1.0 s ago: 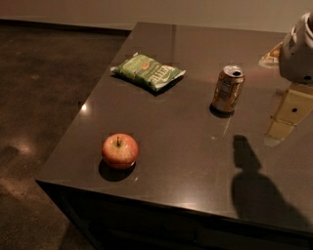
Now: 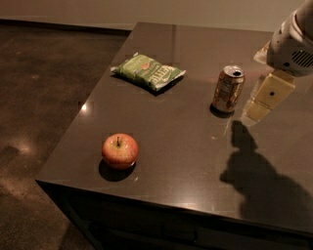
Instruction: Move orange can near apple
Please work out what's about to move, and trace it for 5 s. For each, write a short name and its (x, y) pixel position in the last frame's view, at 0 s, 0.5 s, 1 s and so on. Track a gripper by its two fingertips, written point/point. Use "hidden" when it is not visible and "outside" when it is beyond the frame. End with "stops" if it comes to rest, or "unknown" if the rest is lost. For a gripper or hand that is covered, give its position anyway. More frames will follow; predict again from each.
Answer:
orange soda can: (228, 89) (228, 89) (228, 89) (227, 90) (226, 92) (224, 93) (219, 95) (211, 105) (199, 120) (187, 128) (174, 132)
robot gripper: (247, 123)/(255, 58) (236, 112)/(251, 56) (226, 102)/(247, 55) (223, 98)/(239, 61) (221, 94)/(230, 68) (217, 92)/(222, 73) (213, 93)/(216, 73) (206, 104)/(206, 81) (196, 122)/(193, 94) (185, 132)/(180, 102) (174, 136)/(167, 105)

